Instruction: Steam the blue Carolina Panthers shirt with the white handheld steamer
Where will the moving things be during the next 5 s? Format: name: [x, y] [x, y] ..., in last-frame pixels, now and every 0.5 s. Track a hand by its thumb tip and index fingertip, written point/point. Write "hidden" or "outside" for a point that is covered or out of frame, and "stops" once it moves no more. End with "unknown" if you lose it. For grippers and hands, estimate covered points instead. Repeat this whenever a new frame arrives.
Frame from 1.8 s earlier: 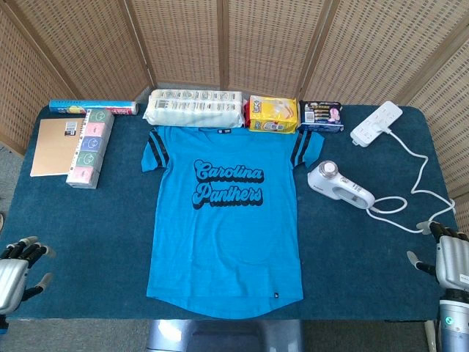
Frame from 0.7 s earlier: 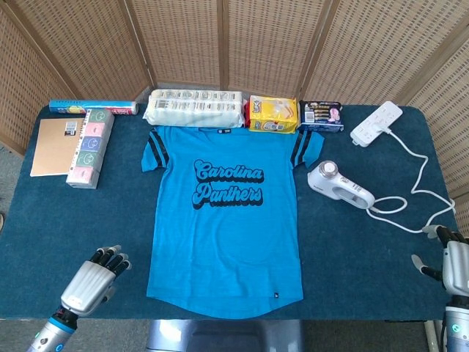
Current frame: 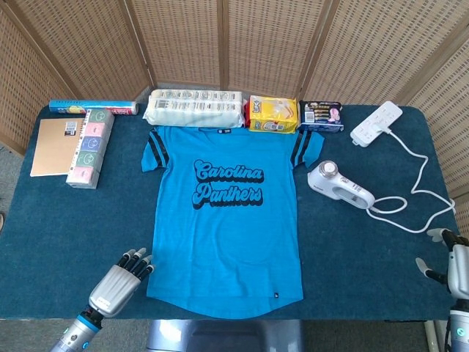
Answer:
left robot hand: [136, 286]/[154, 267] [152, 282]/[168, 266] [162, 279]/[180, 263] [163, 279]/[177, 267] [163, 279]/[174, 270] [163, 279]/[173, 272] [164, 275]/[173, 268] [167, 272]/[175, 263] stops
right robot hand: [417, 259]/[428, 232] [423, 261]/[435, 235] [424, 262]/[435, 235] [424, 262]/[436, 235] [424, 261]/[437, 235] [426, 261]/[439, 235] [422, 257]/[435, 231] [405, 244]/[415, 218] [376, 223]/[382, 195] [359, 206]/[365, 173] [349, 202]/[354, 169]

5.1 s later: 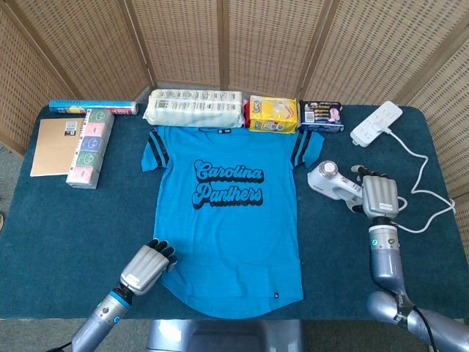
white handheld steamer: [339, 186] [339, 186] [339, 186] [343, 183] [344, 181] [344, 180] [344, 176] [342, 177] [341, 178] [340, 176] [333, 174]
right robot hand: [347, 201]/[352, 169] [344, 199]/[347, 168] [347, 198]/[350, 166] [354, 193]/[358, 161] [353, 191]/[357, 162] [352, 190]/[356, 162] [353, 185]/[357, 159] [351, 185]/[353, 163] [351, 186]/[353, 165] [348, 186]/[350, 168] [342, 185]/[343, 166]

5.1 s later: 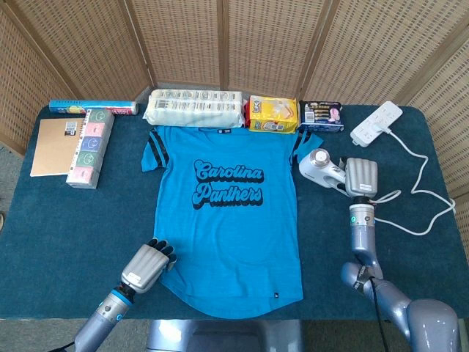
white handheld steamer: [331, 174] [309, 189] [294, 208] [278, 220] [264, 224] [265, 224] [268, 226] [253, 241] [246, 255] [245, 264] [249, 252]
right robot hand: [341, 185]/[341, 166] [322, 199]/[320, 178] [307, 217]/[301, 196] [290, 228]/[283, 207] [276, 232]/[268, 210] [277, 232]/[269, 210] [281, 235]/[272, 213] [266, 249]/[256, 228] [260, 263]/[249, 243] [259, 272]/[247, 252] [263, 260]/[252, 240]

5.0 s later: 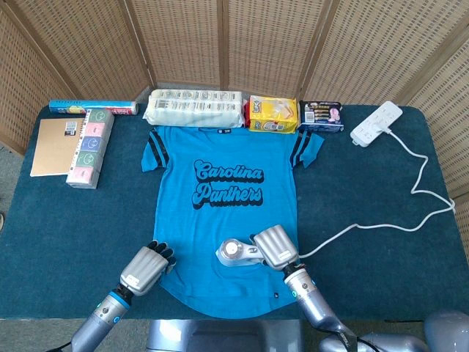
white handheld steamer: [249, 252] [259, 232] [270, 217] [267, 219] [257, 233] [269, 222] [277, 214] [269, 218] [256, 234] [248, 254] [253, 261]
right robot hand: [263, 260]/[252, 240] [273, 241]/[263, 221] [282, 226]/[275, 205] [278, 229]/[270, 209] [269, 242]/[259, 222] [280, 232]/[271, 211] [288, 224]/[280, 204] [280, 227]/[271, 207] [268, 243]/[257, 222] [261, 261]/[248, 241] [266, 268]/[253, 248]

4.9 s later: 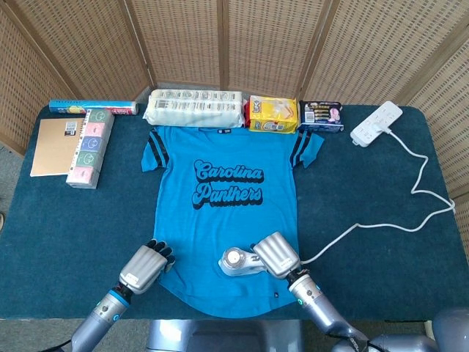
white handheld steamer: [252, 260] [256, 263] [259, 245] [269, 229] [283, 216] [303, 203] [325, 192] [340, 186] [338, 188] stops
right robot hand: [265, 268]/[252, 248] [269, 270]/[256, 249] [272, 252]/[260, 232] [281, 237]/[271, 216] [295, 225]/[286, 205] [314, 210]/[309, 189] [334, 198]/[332, 177] [346, 193]/[346, 173] [344, 198]/[345, 175] [346, 199]/[349, 158] [344, 202]/[347, 157]

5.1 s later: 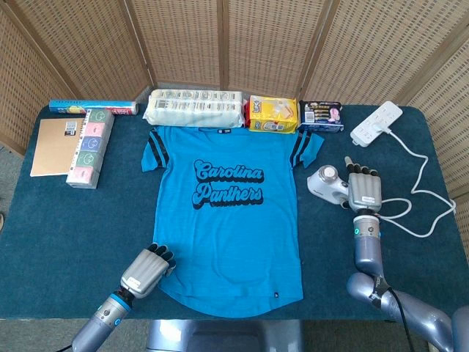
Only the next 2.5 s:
left robot hand: [167, 275]/[175, 265] [159, 280]/[166, 271] [145, 291]/[162, 272] [134, 296]/[163, 255] [114, 283]/[133, 239] [57, 275]/[62, 226]
right robot hand: [343, 203]/[347, 158] [340, 205]/[344, 163] [340, 204]/[342, 160] [340, 205]/[343, 161] [344, 202]/[352, 161] [369, 213]/[373, 193]

